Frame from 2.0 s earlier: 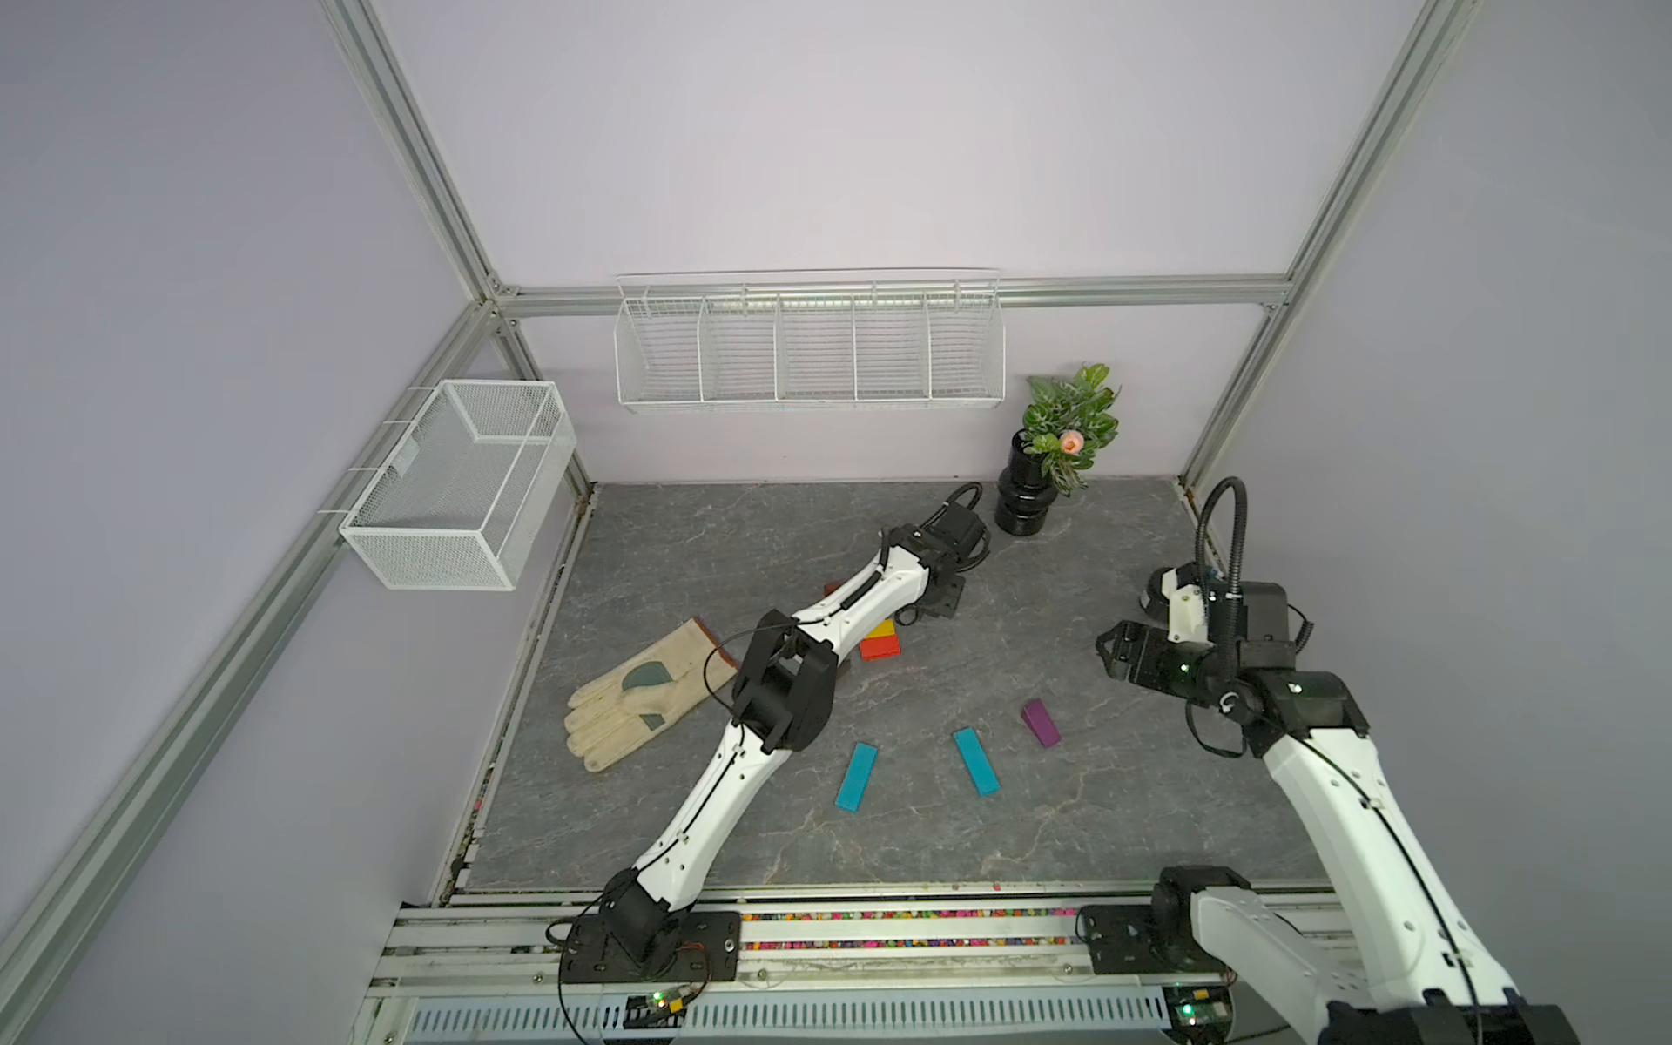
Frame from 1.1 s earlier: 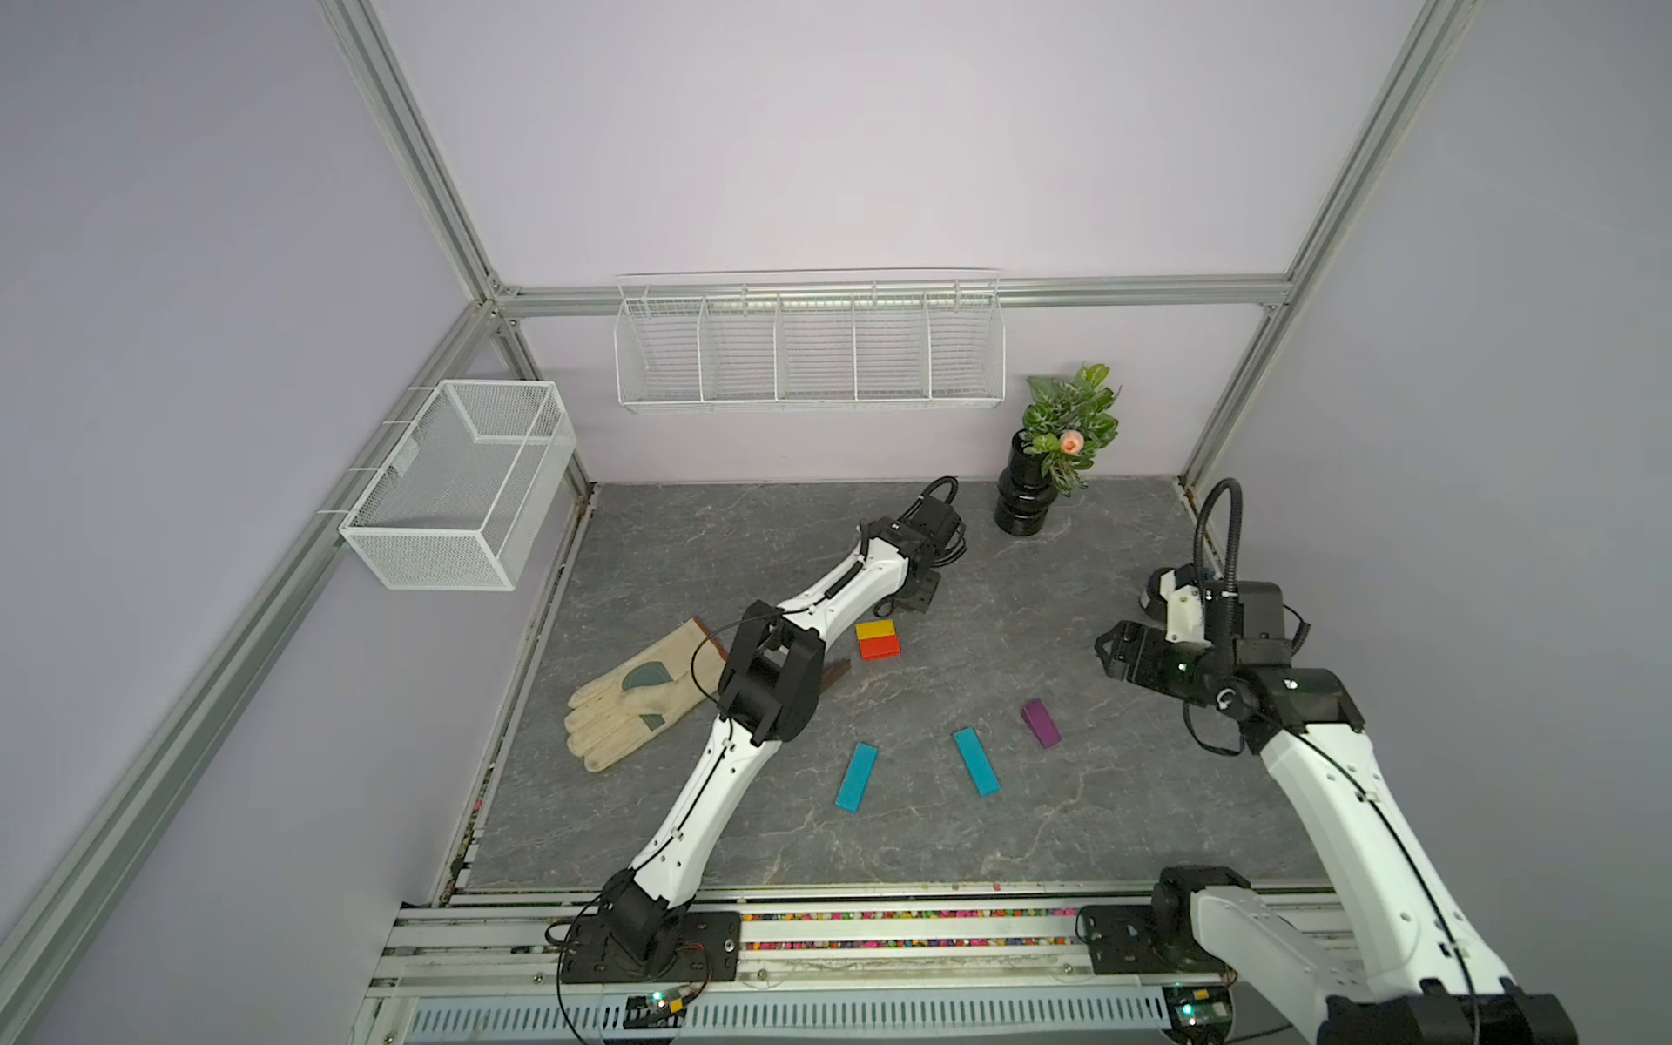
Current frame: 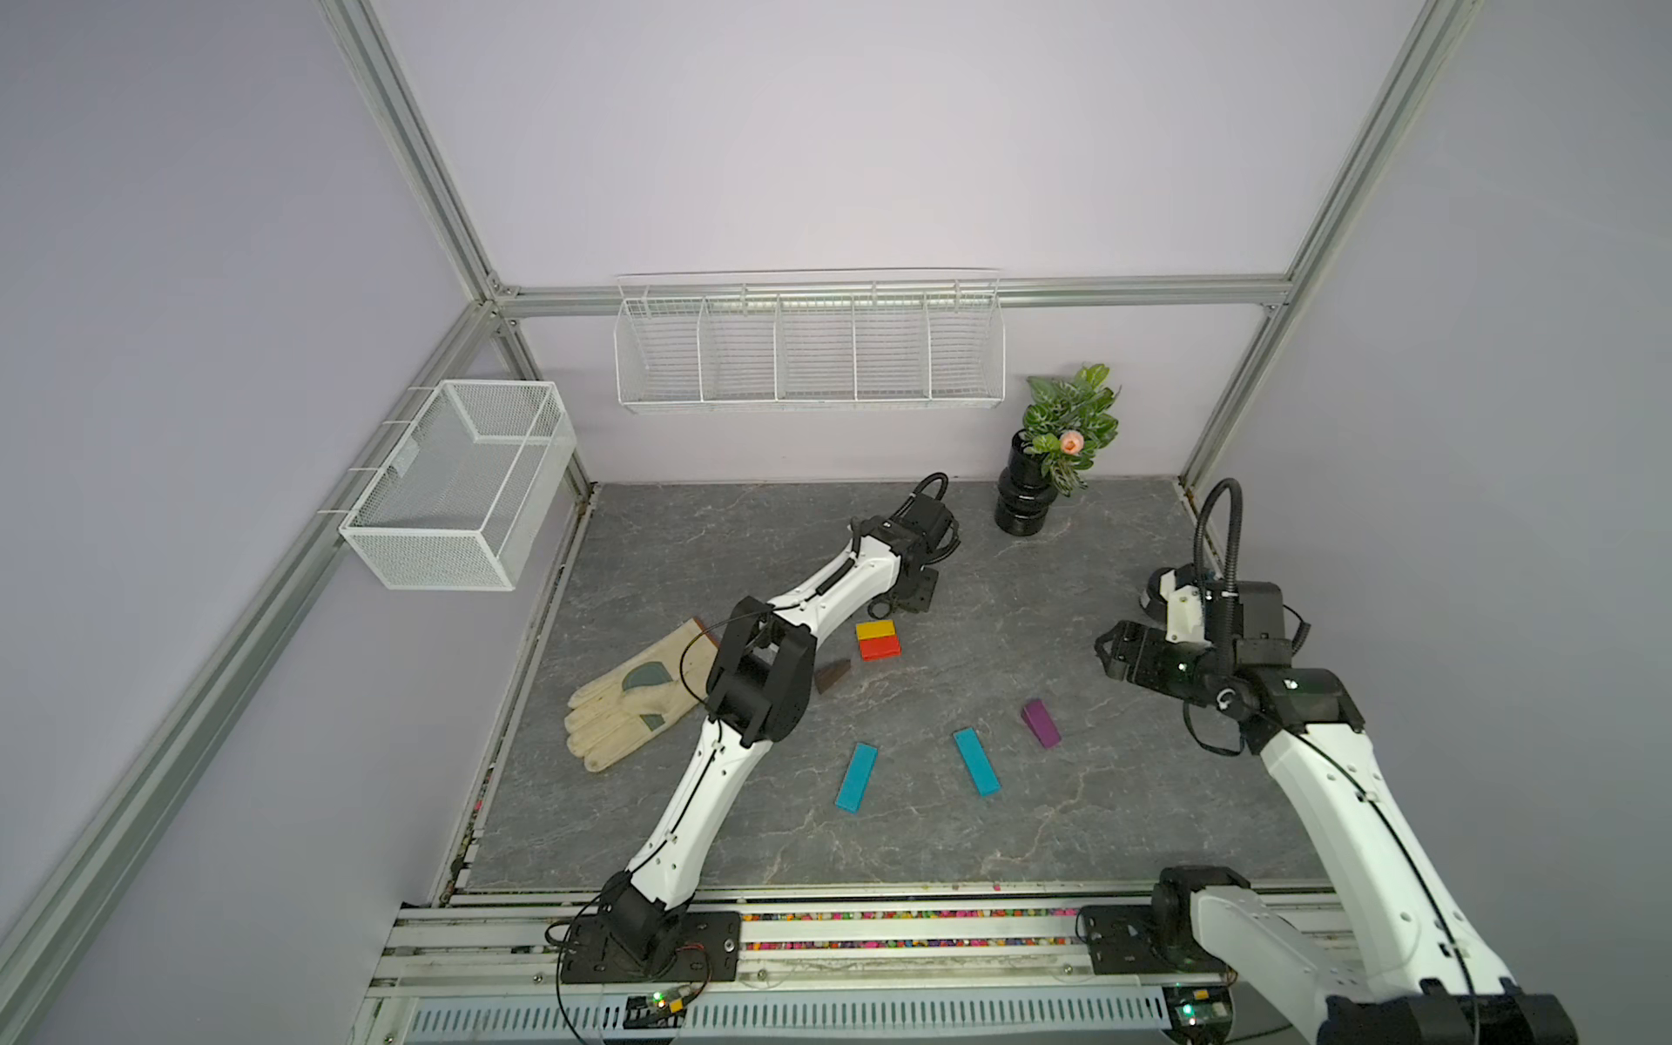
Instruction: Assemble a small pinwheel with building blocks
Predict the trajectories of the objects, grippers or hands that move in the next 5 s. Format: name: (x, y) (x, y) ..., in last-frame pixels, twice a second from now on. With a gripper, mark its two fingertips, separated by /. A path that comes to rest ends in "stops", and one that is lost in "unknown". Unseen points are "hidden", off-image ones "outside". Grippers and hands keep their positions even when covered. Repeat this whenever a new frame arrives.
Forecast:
purple wedge block: (1040, 721) (1040, 721) (1040, 721) (1040, 721) (1040, 721) (1040, 721) (1040, 721) (1038, 712) (1032, 691) (1026, 670) (1021, 661)
robot's left gripper: (898, 595)/(915, 600) (899, 596)/(916, 601) (900, 596)/(912, 599) (896, 594)/(910, 599) (892, 598)/(910, 604) (880, 572)/(918, 576) (874, 644)/(914, 644) (891, 653)/(932, 654) (949, 658)/(988, 668) (990, 662)/(1024, 675) (1007, 672)/(1022, 679)
robot's right gripper: (1097, 644)/(1149, 660) (1095, 653)/(1146, 670) (1096, 654)/(1147, 670) (1096, 653)/(1147, 670) (1096, 656)/(1146, 672) (1037, 711)/(1088, 718) (1017, 715)/(1063, 709) (1024, 715)/(1045, 711) (1018, 657)/(1035, 666) (1015, 647)/(1028, 661) (1012, 642)/(1024, 657)

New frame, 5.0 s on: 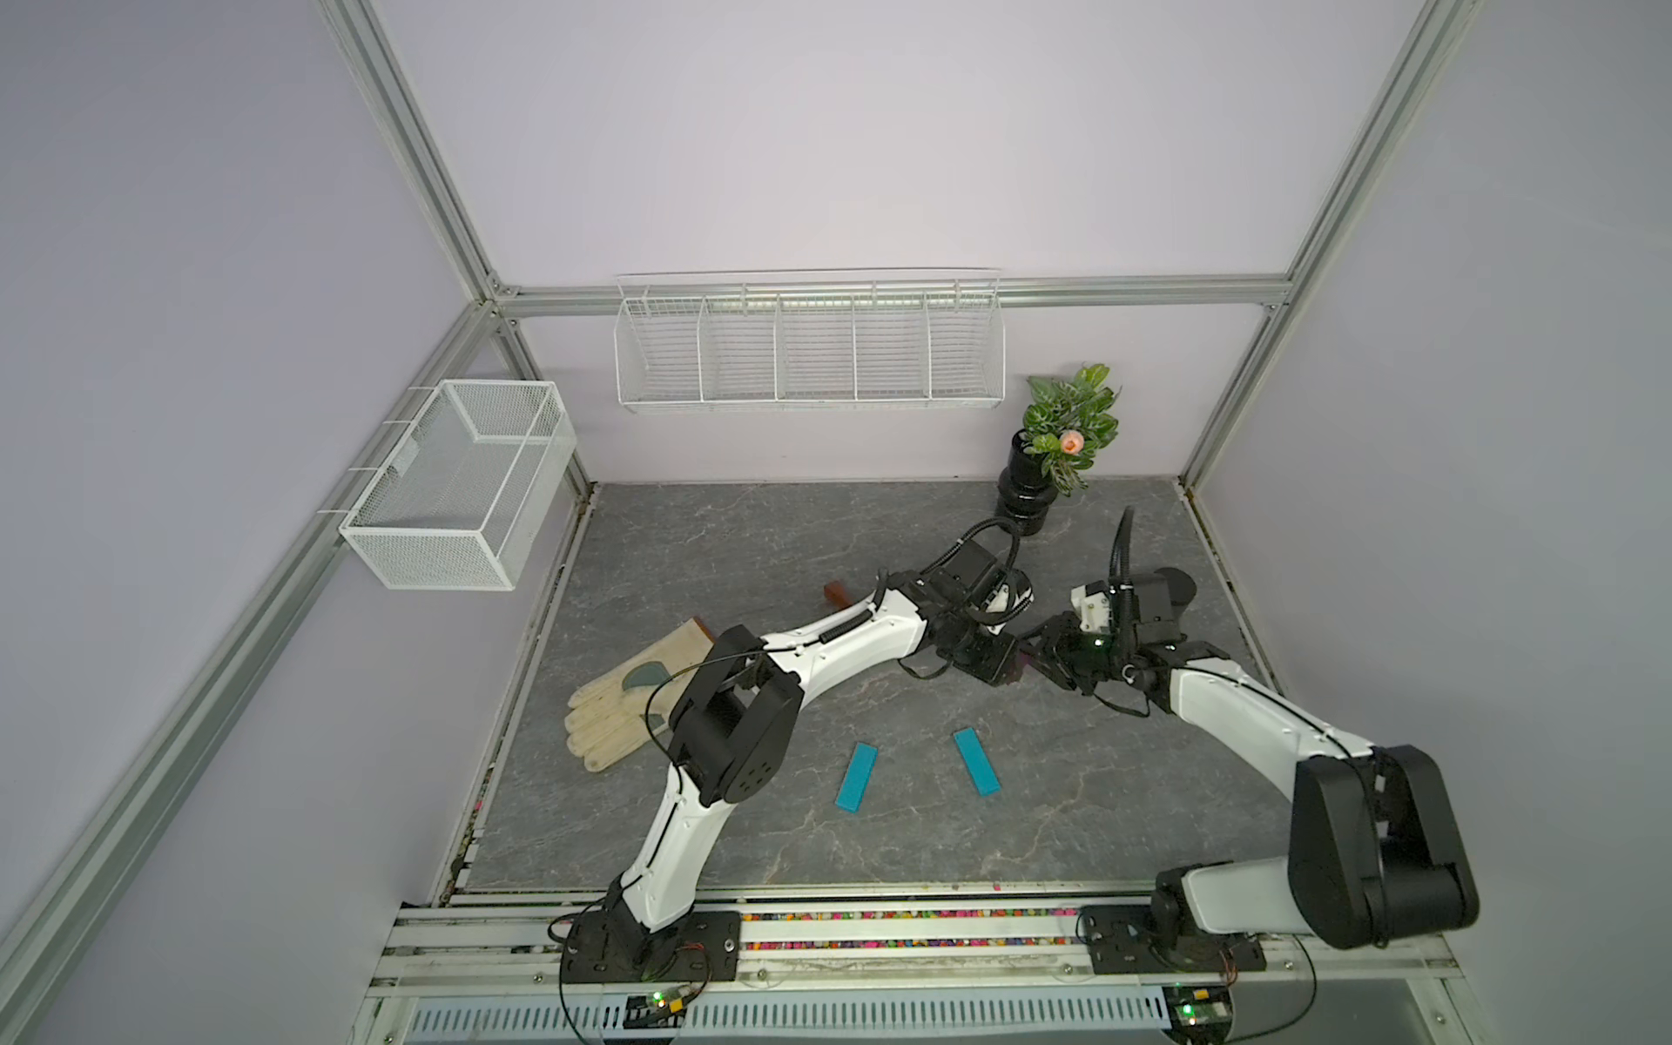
purple wedge block: (1021, 661) hidden hidden hidden (927, 640) (927, 640) hidden hidden hidden (925, 644) (930, 648)
robot's left gripper: (1007, 672)/(1022, 679) (990, 667)/(995, 669) (921, 649)/(924, 653) (913, 638)/(930, 660) (898, 569)/(929, 591) (750, 635)/(795, 637) (693, 660)/(743, 652) (696, 665)/(745, 657) (698, 672)/(747, 663) stops
robot's right gripper: (1012, 642)/(1024, 657) (1020, 638)/(1052, 672) (1061, 641)/(1102, 674) (1064, 649)/(1110, 678) (1013, 644)/(1064, 636) (938, 654)/(963, 607) (926, 655)/(940, 613) (925, 655)/(933, 627) (929, 654)/(934, 639) stops

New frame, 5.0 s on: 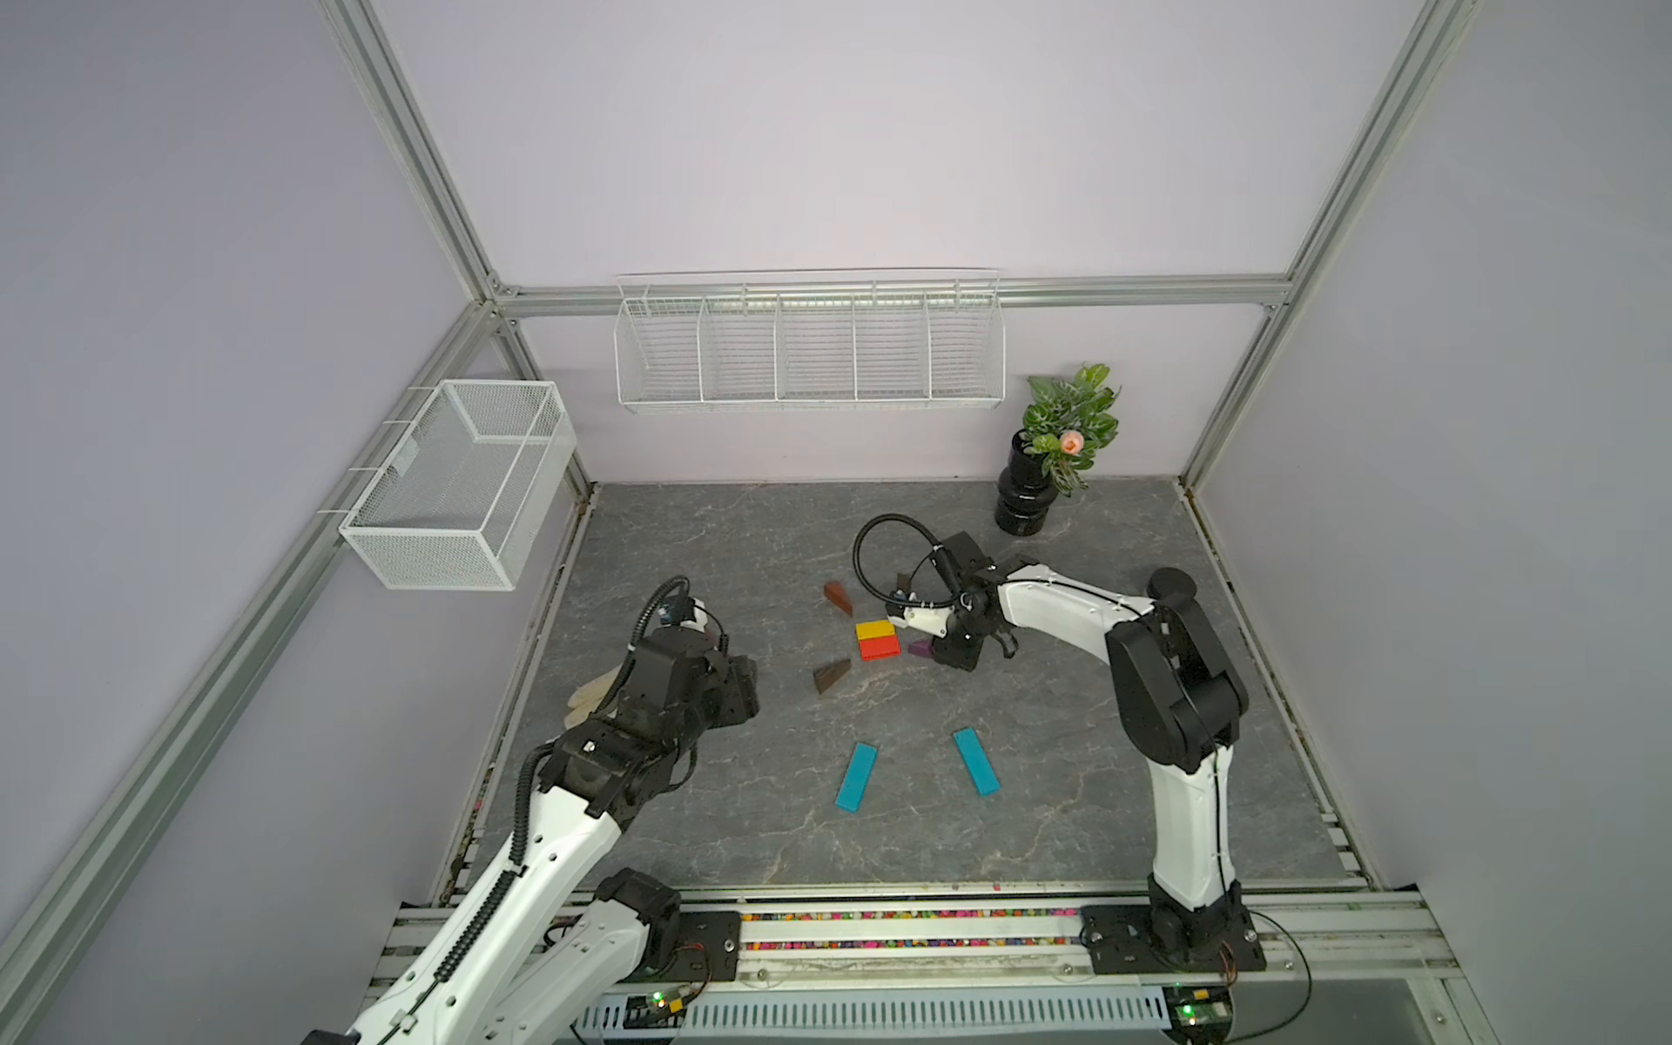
long teal block: (977, 760) (977, 760) (977, 760) (977, 760) (937, 724) (910, 705) (904, 703) (904, 703) (897, 701) stops
robot's left gripper: (705, 677)/(752, 668) (709, 673)/(757, 664) (726, 650)/(772, 639) (737, 644)/(780, 632) (735, 651)/(780, 639) (732, 652)/(777, 639) stops
robot's right gripper: (938, 663)/(944, 647) (937, 676)/(953, 641) (951, 706)/(995, 679) (956, 760)/(997, 748) (937, 736)/(955, 731) (892, 700)/(910, 696) (876, 690)/(916, 684) (876, 688)/(914, 683) (884, 693)/(907, 689) (879, 682)/(897, 680) (879, 672)/(897, 671)

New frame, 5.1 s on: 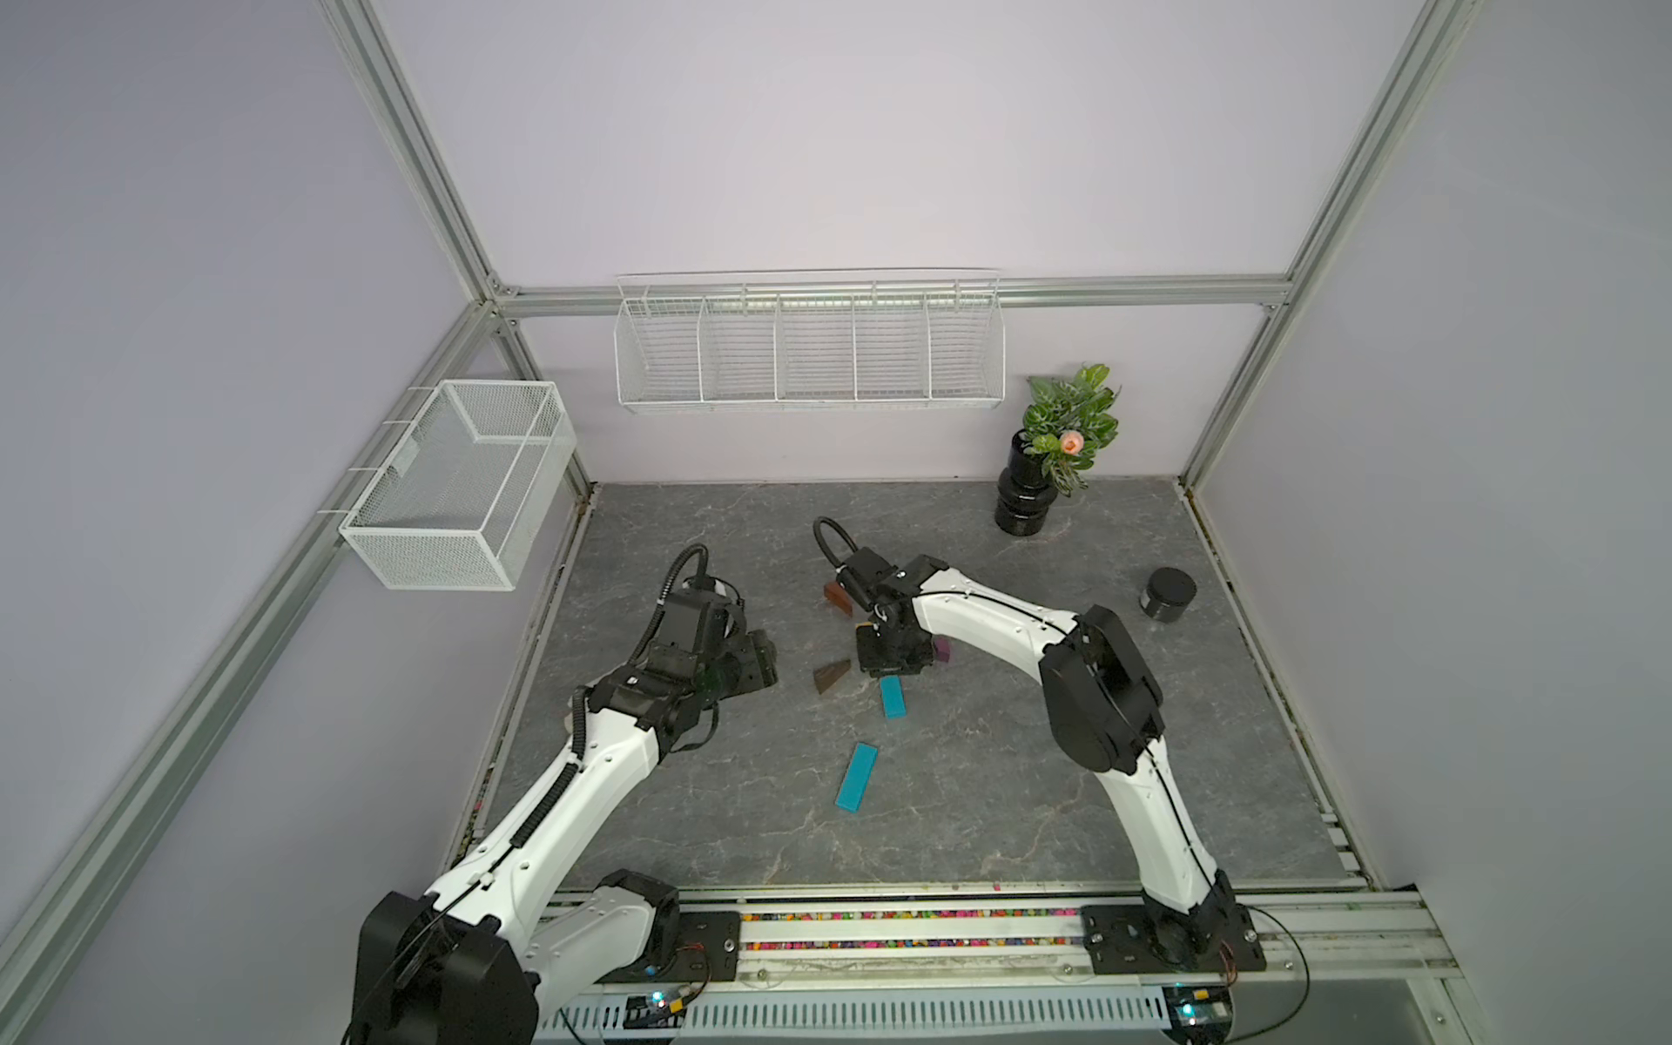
long teal block: (857, 776) (857, 776) (857, 776) (857, 776) (857, 776) (857, 776) (857, 776) (857, 776) (857, 776) (854, 778) (896, 755)
robot's left gripper: (727, 664)/(772, 651) (726, 664)/(771, 651) (726, 665)/(771, 652) (725, 665)/(770, 652) (725, 665)/(770, 652) (725, 665)/(770, 652) (725, 665)/(770, 652) (718, 664)/(763, 650) (693, 663)/(740, 649) stops
robot's right gripper: (879, 672)/(896, 671) (875, 669)/(893, 667) (876, 667)/(895, 666) (876, 668)/(897, 666) (875, 669)/(897, 667) (874, 668)/(896, 666) (873, 667)/(895, 665) (861, 659)/(906, 655) (838, 764)/(888, 757) (842, 773)/(871, 772) (886, 750)/(906, 750)

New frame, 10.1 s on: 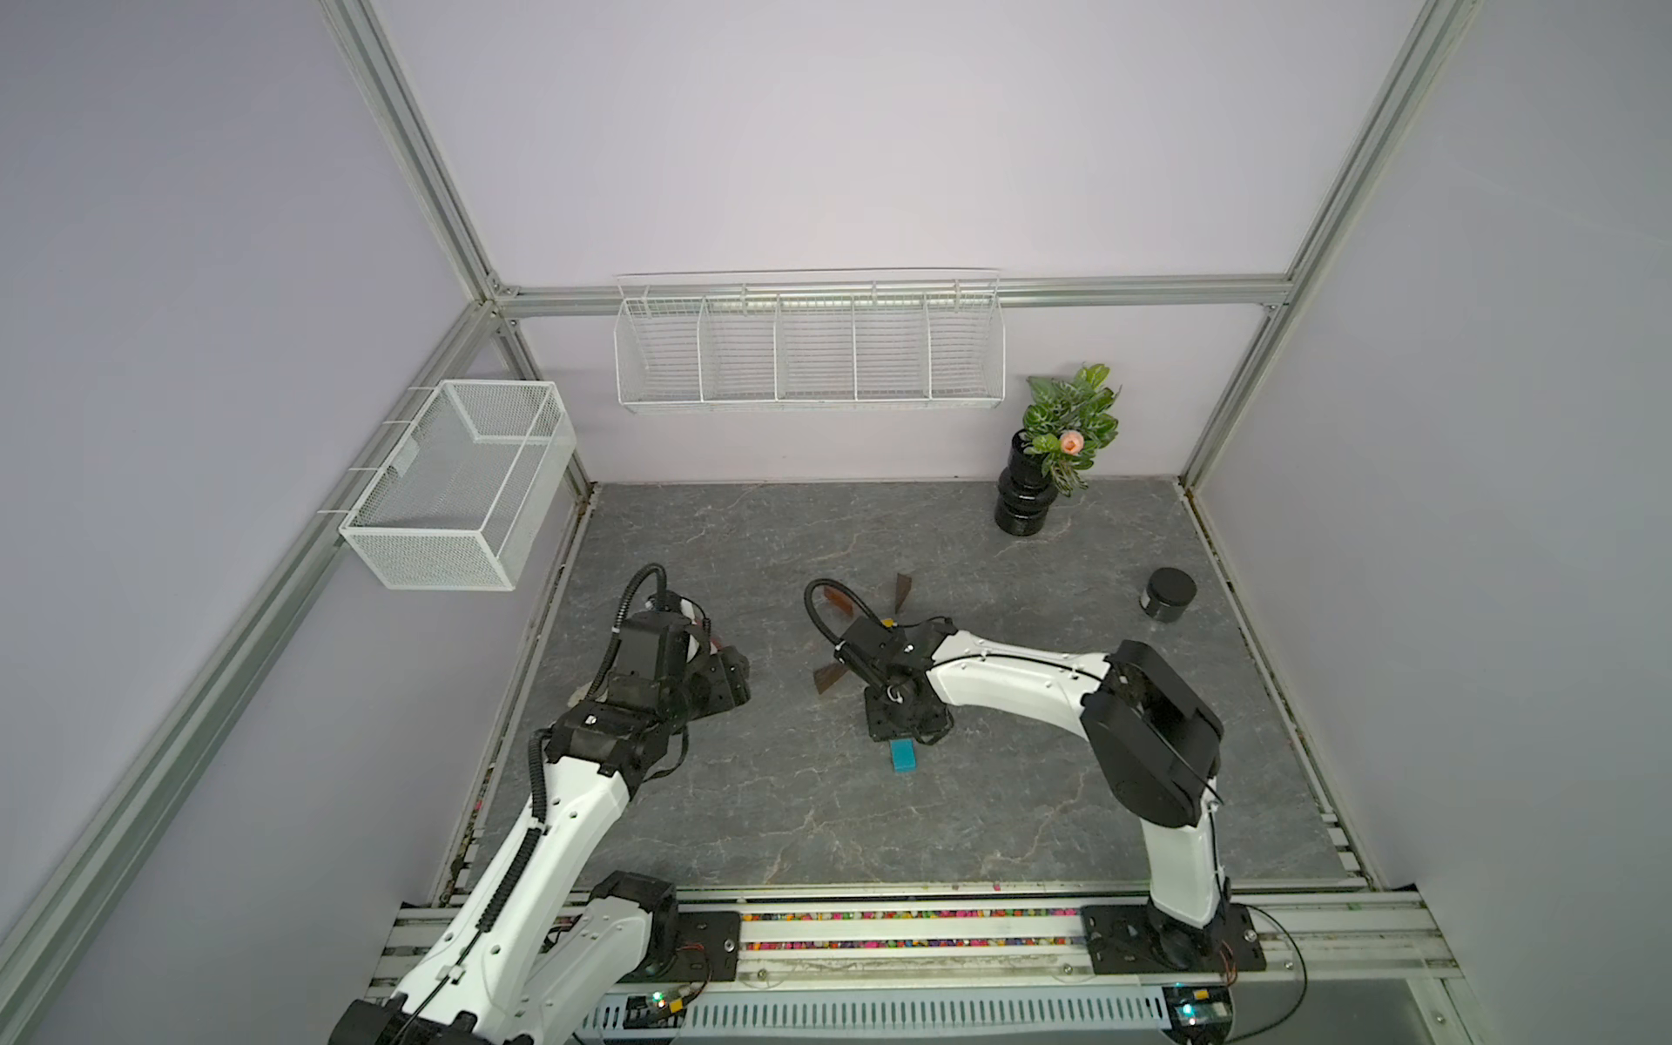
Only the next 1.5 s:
robot's left gripper: (698, 679)/(744, 664) (624, 645)/(693, 621) (612, 661)/(676, 641) (631, 625)/(693, 612)
robot's right gripper: (884, 727)/(915, 724) (1008, 620)/(1074, 623) (1093, 640)/(1153, 645) (1094, 624)/(1150, 628)

